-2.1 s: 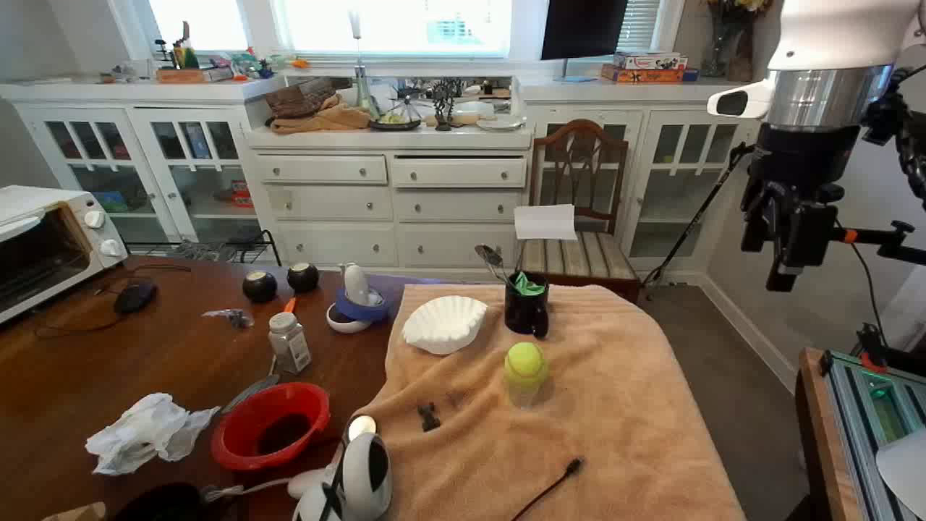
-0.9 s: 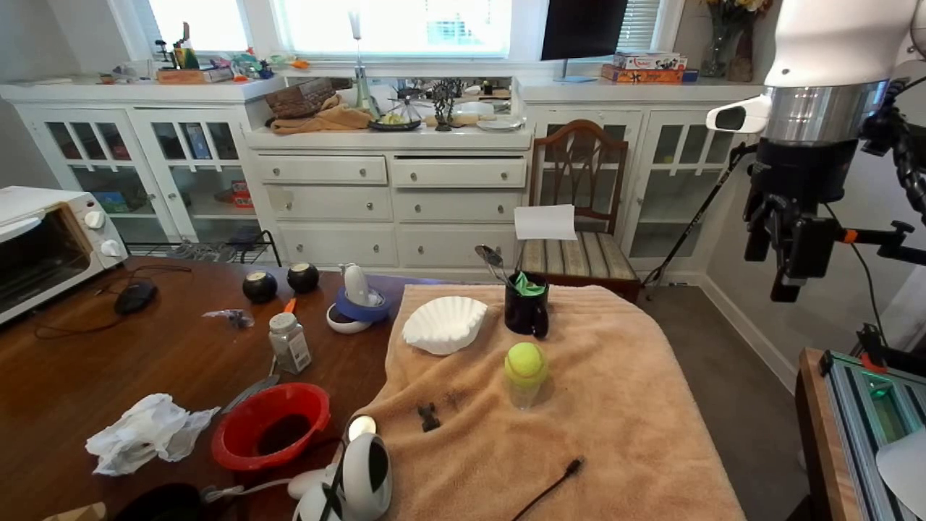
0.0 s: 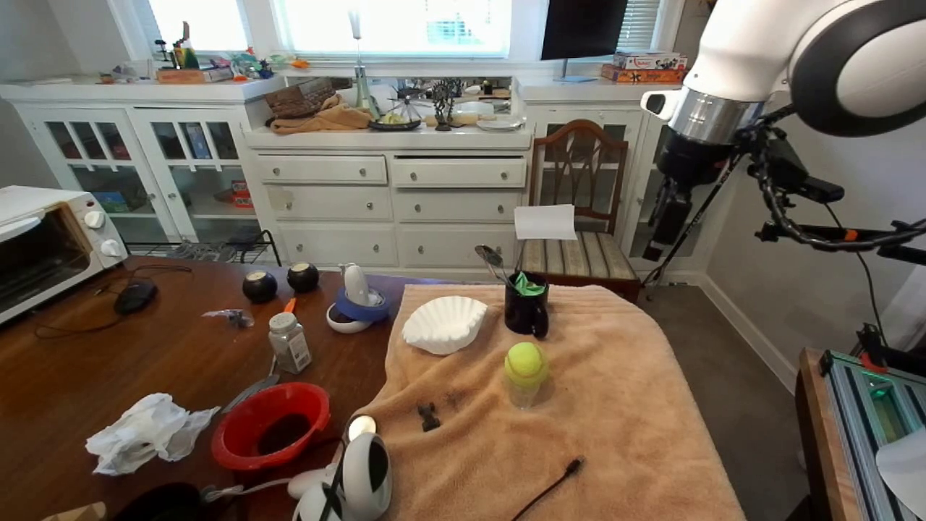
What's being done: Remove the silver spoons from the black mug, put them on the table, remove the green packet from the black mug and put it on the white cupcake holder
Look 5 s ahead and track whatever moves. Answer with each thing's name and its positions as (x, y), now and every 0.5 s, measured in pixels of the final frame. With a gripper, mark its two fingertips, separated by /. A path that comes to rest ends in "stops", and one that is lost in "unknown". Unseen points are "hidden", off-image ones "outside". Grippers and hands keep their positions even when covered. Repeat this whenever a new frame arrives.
gripper: (653, 228)/(650, 258) (618, 231)/(609, 259) (591, 229)/(585, 258) (538, 242)/(535, 271) (523, 261)/(521, 289) (517, 265)/(517, 291) (518, 262)/(512, 289) (502, 265)/(491, 292) (508, 268)/(494, 295) stops

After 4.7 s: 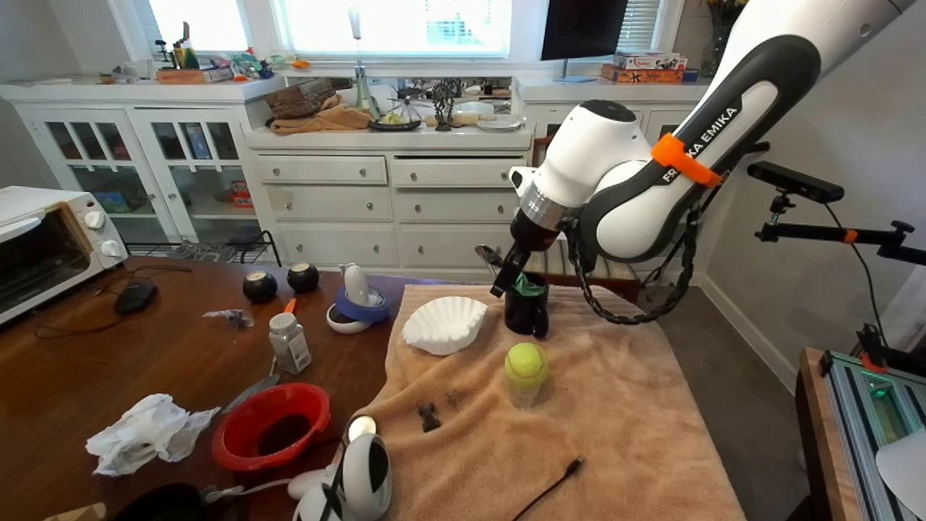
silver spoons: (508, 279) (508, 279) (508, 279) (508, 279) (506, 277) (503, 271) (499, 262) (492, 238) (490, 222) (498, 229) (493, 261)
gripper: (509, 266)/(496, 294) (508, 263)/(495, 292) (515, 263)/(501, 293) (512, 272)/(502, 296) (504, 272)/(497, 291) (497, 281)/(495, 286) (490, 270)/(489, 273) (481, 242)/(479, 244) (475, 221)/(473, 224) (486, 235)/(485, 237) (484, 270)/(485, 273)

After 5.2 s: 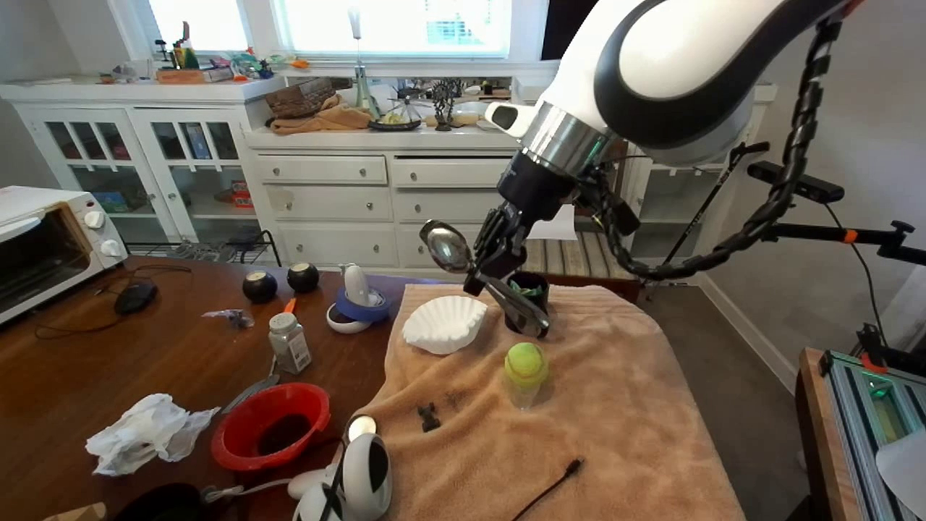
silver spoons: (483, 279) (467, 338) (466, 350) (467, 364) (459, 387) (449, 411) (444, 431) (442, 451) stops
gripper: (470, 291)/(470, 293) (454, 355)/(455, 358) (449, 363)/(450, 366) (456, 373)/(456, 376) (450, 394)/(449, 397) (443, 417)/(443, 421) (438, 439)/(438, 442) (436, 444)/(435, 453) (429, 420)/(424, 456) (409, 349)/(397, 397) (443, 290)/(418, 336)

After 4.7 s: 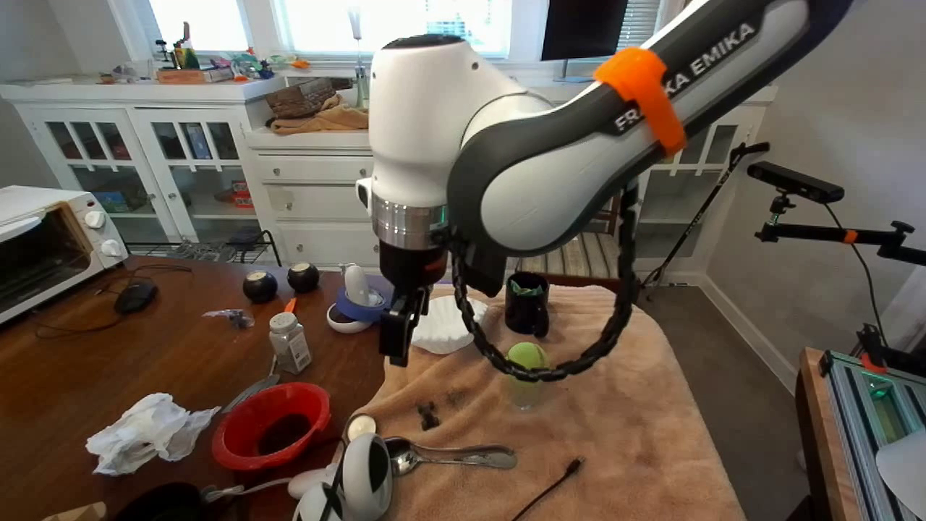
gripper: (420, 313)/(401, 360) (450, 288)/(424, 334) (481, 251)/(453, 284) (522, 245)/(490, 270) (532, 240)/(501, 265) (561, 243)/(533, 264) (566, 246)/(547, 267) (564, 245)/(547, 266) (545, 253)/(532, 276) (530, 259)/(519, 280) (520, 266)/(511, 286)

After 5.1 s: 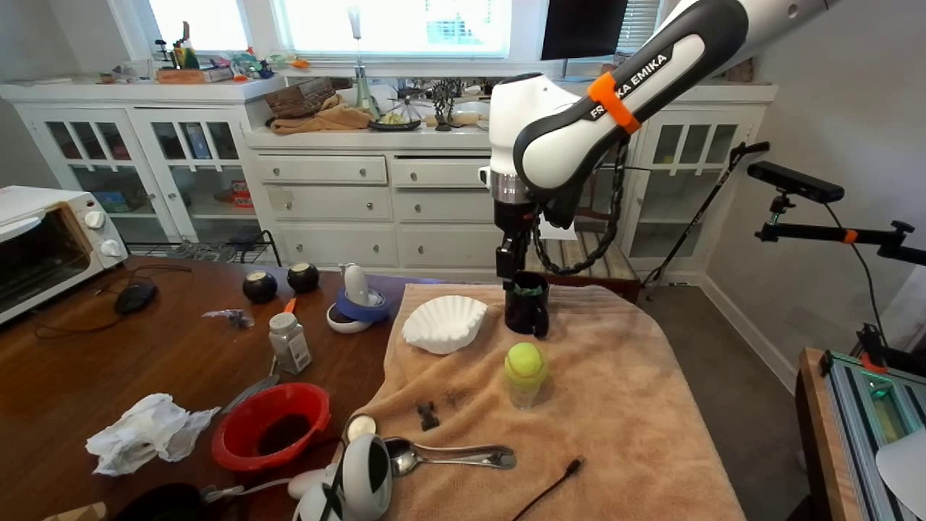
green packet: (527, 294) (527, 294) (528, 294) (530, 294) (530, 294) (529, 294) (529, 295) (528, 295) (526, 293) (522, 276) (501, 252)
gripper: (519, 269)/(510, 288) (520, 271)/(511, 289) (522, 273)/(513, 290) (526, 274)/(519, 288) (530, 272)/(523, 285) (535, 280)/(529, 291) (541, 288)/(536, 297) (541, 294)/(538, 299) (540, 294)/(539, 295) (536, 271)/(536, 272) (517, 246)/(516, 247)

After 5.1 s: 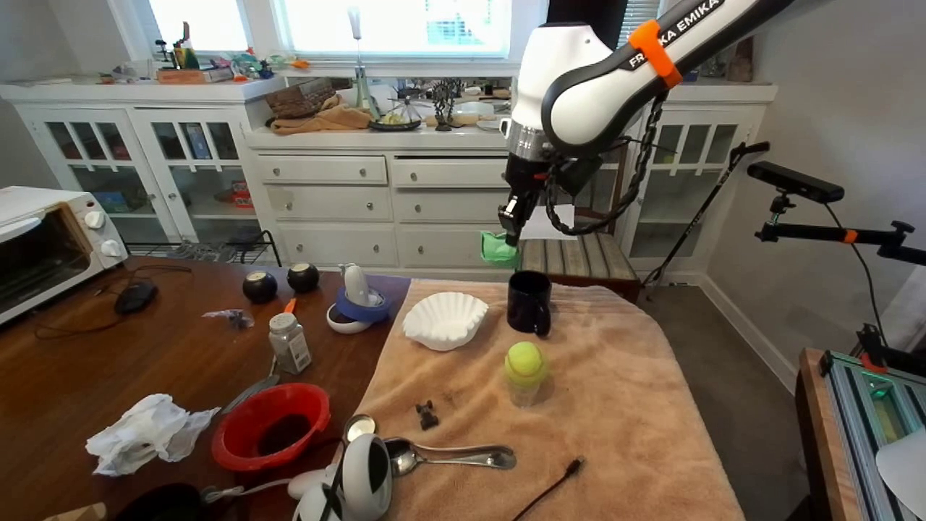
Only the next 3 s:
green packet: (498, 249) (460, 222) (454, 228) (440, 259) (444, 287) (436, 302) (448, 315)
gripper: (513, 243)/(512, 243) (474, 216)/(473, 216) (473, 217)/(473, 218) (454, 251)/(454, 251) (460, 276)/(460, 277) (449, 291)/(449, 291) (456, 297)/(455, 300)

